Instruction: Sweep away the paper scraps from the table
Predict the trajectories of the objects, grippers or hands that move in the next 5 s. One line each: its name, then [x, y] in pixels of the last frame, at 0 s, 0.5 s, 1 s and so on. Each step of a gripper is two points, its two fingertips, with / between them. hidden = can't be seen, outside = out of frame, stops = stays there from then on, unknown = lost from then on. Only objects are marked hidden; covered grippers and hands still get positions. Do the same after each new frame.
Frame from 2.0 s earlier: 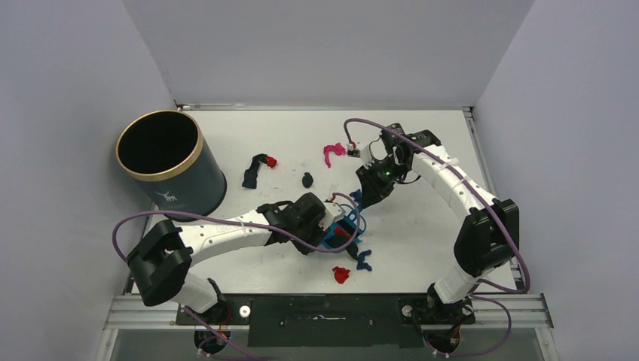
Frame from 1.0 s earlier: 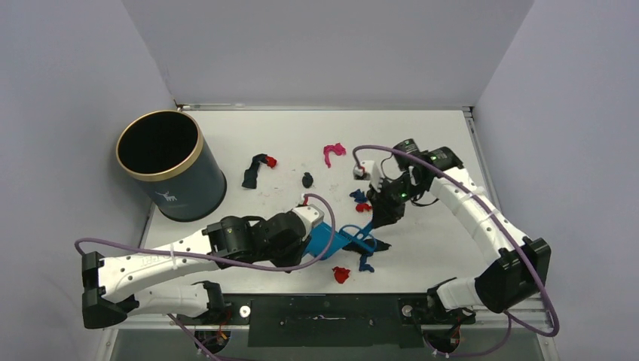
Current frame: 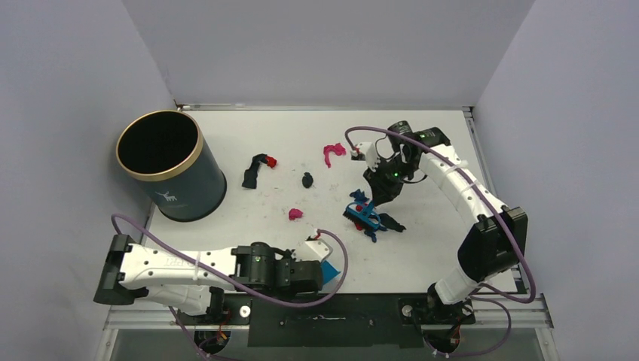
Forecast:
blue dustpan: [318, 274] [337, 251] [347, 254] [352, 247] [346, 242] [332, 233] [339, 230] [346, 230] [343, 223] [327, 195] [275, 159]
blue hand brush: [363, 215] [409, 190] [389, 212] [371, 215] [375, 197] [351, 197] [344, 201] [354, 176] [387, 163] [390, 177] [386, 184]
elongated red paper scrap: [364, 207] [364, 207] [363, 206] [355, 206] [353, 207] [350, 210] hidden hidden hidden [340, 213] [340, 213]
twisted blue paper scrap: [375, 230] [375, 230] [373, 231] [367, 240] hidden hidden hidden [352, 225] hidden hidden hidden
black paper strip: [386, 221] [386, 221] [385, 223] hidden [360, 229] [353, 223] [355, 226] [355, 211] [351, 201] [335, 175] [280, 134]
robot's left gripper: [287, 284]/[292, 289] [312, 259]/[316, 263] [324, 258]/[328, 263] [330, 253]/[335, 257] [320, 252]/[325, 256] [307, 245]/[312, 248] [318, 242]/[322, 246] [320, 242]/[325, 246] [316, 238]/[321, 241] [303, 221]/[309, 224] [264, 193]/[271, 195]
robot's right gripper: [375, 204]/[376, 201] [415, 186]/[417, 183] [392, 207]/[395, 204] [371, 218]/[373, 216] [384, 191]/[386, 188] [358, 193]/[360, 190] [350, 199]/[352, 197] [361, 171]/[363, 168] [401, 156]/[405, 154] [401, 174]/[404, 172] [398, 179]/[401, 178]

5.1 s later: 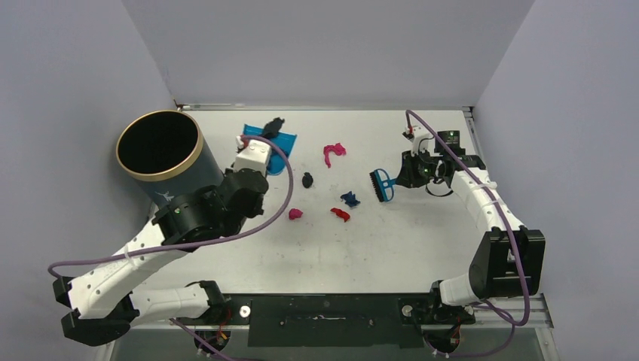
blue dustpan: [267, 154] [210, 140] [197, 130] [179, 114] [172, 106] [171, 104] [197, 93] [232, 100] [274, 180] [278, 220] [283, 239]
blue hand brush: [385, 184] [385, 189] [384, 190] [382, 190] [381, 190] [381, 191] [382, 190] [381, 186] [372, 168] [348, 156] [330, 154]
twisted blue paper scrap: hidden [206, 133] [203, 127] [182, 115] hidden hidden hidden hidden hidden hidden hidden
black paper strip: [272, 128] [213, 109] [193, 106] [165, 99] hidden hidden hidden hidden hidden hidden hidden
robot's left gripper: [251, 186]/[259, 188] [203, 172]/[211, 171] [197, 165]/[205, 163] [189, 153]/[195, 149] [187, 129]/[189, 124] [197, 130]/[194, 126] [192, 120]/[189, 117] [249, 127]/[253, 125] [263, 205]/[269, 206] [260, 244]/[266, 246] [264, 254]/[270, 257]
robot's right gripper: [397, 182]/[400, 180] [398, 186]/[400, 185] [397, 187]/[400, 186] [396, 187]/[399, 186] [396, 187]/[398, 186] [396, 188]/[398, 187] [396, 189]/[398, 188] [397, 187]/[400, 186] [388, 165]/[391, 163] [358, 133]/[361, 130] [328, 150]/[329, 147]

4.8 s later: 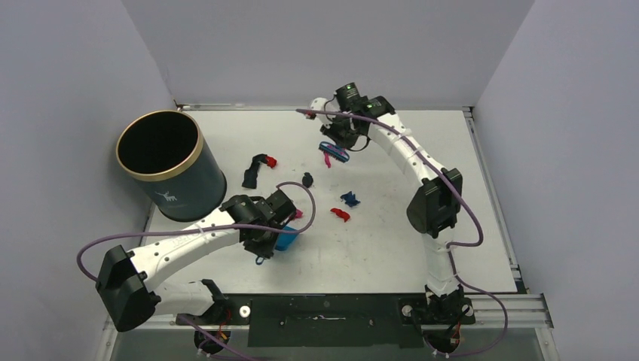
blue dustpan: [280, 239] [287, 238] [294, 236] [301, 235] [304, 232] [306, 230] [308, 230] [313, 235] [316, 231] [321, 226] [330, 230]
blue hand brush: [334, 150] [323, 161] [314, 176] [307, 193] [318, 170] [325, 156] [314, 186] [321, 199] [329, 205] [339, 203] [356, 176]
long pink paper scrap: [333, 153] hidden hidden [327, 165] [327, 165] [324, 169] [308, 192] hidden hidden [328, 224] [335, 227]
small black paper ball: [308, 179] [308, 179] hidden hidden hidden hidden hidden hidden hidden [325, 232] [332, 236]
elongated red paper scrap: [340, 213] [340, 213] [340, 213] [340, 213] [340, 213] [340, 213] [340, 213] [342, 214] [350, 219] [355, 222] [355, 222]
robot's left gripper: [260, 253]/[266, 256] [268, 255]/[274, 257] [276, 255]/[281, 257] [280, 260]/[285, 262] [284, 251]/[289, 253] [285, 250]/[291, 252] [287, 250]/[292, 252] [291, 253]/[296, 256] [289, 253]/[294, 256] [303, 243]/[308, 246] [301, 245]/[306, 248]
robot's right gripper: [340, 145]/[342, 142] [323, 159]/[325, 155] [307, 194]/[307, 190] [304, 200]/[304, 196] [332, 146]/[333, 142] [331, 151]/[332, 148] [315, 189]/[315, 185] [321, 199]/[321, 195] [335, 211]/[335, 207] [344, 188]/[345, 184] [364, 165]/[366, 161]

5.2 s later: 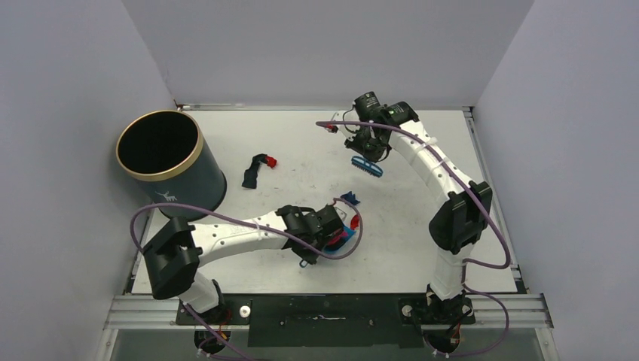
blue dustpan: [332, 238] [339, 245] [343, 234] [346, 231] [343, 217] [330, 199] [306, 176] [267, 145] [229, 116] [193, 94] [168, 91]
blue hand brush: [367, 164] [360, 189] [354, 202] [380, 181] [383, 184] [378, 192] [382, 190] [381, 192] stops
long pink paper scrap: [337, 236] [345, 242] [347, 234] [349, 232] [346, 223] [333, 204] [308, 176] [267, 144] [226, 117] [193, 99] hidden
small black paper ball: [335, 244] hidden hidden hidden hidden [332, 208] [312, 182] [272, 150] [231, 119] [199, 94] hidden
small pink paper ball: hidden hidden hidden hidden hidden hidden [303, 184] [264, 152] [226, 125] [196, 107] hidden
elongated red paper scrap: [355, 222] [355, 222] [349, 237] [349, 254] stops
robot's left gripper: [306, 255]/[311, 259] [312, 261]/[316, 264] [318, 250]/[323, 254] [322, 246]/[327, 250] [320, 239]/[325, 243] [306, 225]/[311, 228] [285, 201]/[291, 203] [252, 175]/[258, 176] [235, 145]/[240, 143] [209, 123]/[210, 119] [192, 110]/[189, 106]
robot's right gripper: [369, 160]/[371, 156] [360, 184]/[362, 181] [361, 189]/[363, 187] [390, 172]/[393, 170] [396, 178]/[399, 177] [393, 189]/[396, 188] [398, 189]/[400, 188] [397, 190]/[400, 189] [400, 191]/[402, 190] stops

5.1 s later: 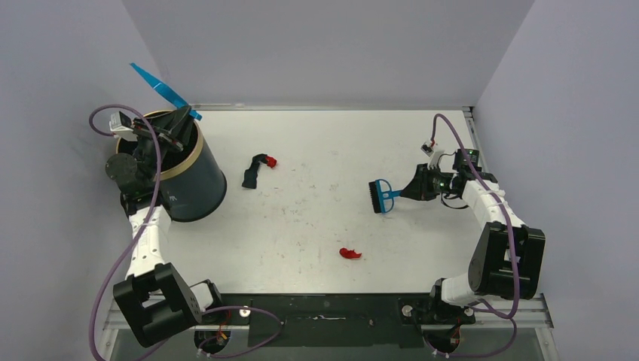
blue dustpan: [165, 91] [186, 118] [210, 149] [226, 172] [223, 171] [220, 169] [220, 169] [222, 169] [237, 175] [267, 181] [291, 212]
blue hand brush: [383, 195] [365, 179] [345, 161] [319, 151] [299, 161] [278, 171] [291, 186] [332, 203] [356, 219] [355, 222] [360, 197]
long bent black paper scrap: [254, 171] [254, 171] [254, 171] [254, 171] hidden hidden hidden [310, 226] stops
small red paper ball: [271, 162] [271, 162] [271, 162] [271, 162] hidden hidden hidden [342, 218] hidden [345, 212] [345, 209]
elongated red paper scrap: [349, 253] [349, 253] [349, 253] [349, 253] [349, 253] [349, 253] [349, 253] [349, 253] [349, 248] [349, 229] [349, 219]
robot's left gripper: [192, 110]/[189, 106] [228, 121]/[228, 118] [258, 183]/[262, 182] [232, 203]/[238, 203] [228, 200]/[233, 199] [228, 200]/[234, 200] [230, 200]/[235, 199] [231, 200]/[237, 200] [235, 203]/[241, 202] [252, 208]/[258, 208] [271, 240]/[277, 243]
robot's right gripper: [401, 193]/[404, 193] [401, 193]/[403, 193] [383, 186]/[386, 185] [333, 152]/[333, 148] [290, 156]/[289, 152] [276, 167]/[274, 164] [310, 190]/[307, 187] [342, 198]/[340, 194] [363, 231]/[361, 227] [359, 231]/[358, 227] [365, 191]/[366, 188]

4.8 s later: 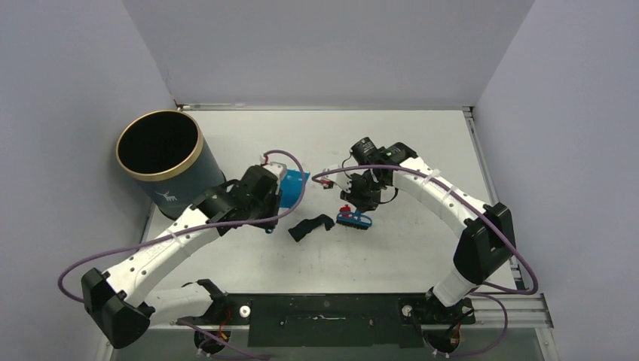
blue dustpan: [288, 191] [293, 231] [292, 252] [295, 261] [304, 256] [315, 246] [324, 237] [327, 241] [327, 258] [335, 256] [338, 246]
blue hand brush: [354, 217] [363, 188] [363, 191] [352, 197] [343, 204] [338, 207] [334, 205] [339, 199] [354, 210] [345, 218] [353, 207]
small red paper ball: [345, 209] [345, 209] [345, 209] [344, 211] [340, 213] hidden hidden [330, 235] hidden hidden hidden
elongated red paper scrap: [349, 219] [349, 219] [349, 219] [349, 220] [347, 221] [344, 224] [343, 223] [343, 231] [337, 255] [345, 252] [348, 241]
robot's left gripper: [270, 219]/[275, 221] [273, 251]/[279, 253] [269, 274]/[274, 277] [266, 282]/[271, 285] [286, 268]/[291, 271] [295, 262]/[300, 266] [300, 255]/[305, 258] [298, 260]/[303, 263] [297, 278]/[302, 281] [309, 270]/[314, 274] [314, 261]/[318, 265]
robot's right gripper: [361, 210]/[361, 207] [381, 176]/[382, 172] [375, 174]/[378, 171] [349, 195]/[351, 192] [333, 205]/[335, 202] [328, 204]/[330, 202] [339, 201]/[342, 200] [359, 175]/[361, 174] [364, 197]/[367, 195] [346, 210]/[348, 207] [356, 198]/[359, 195]

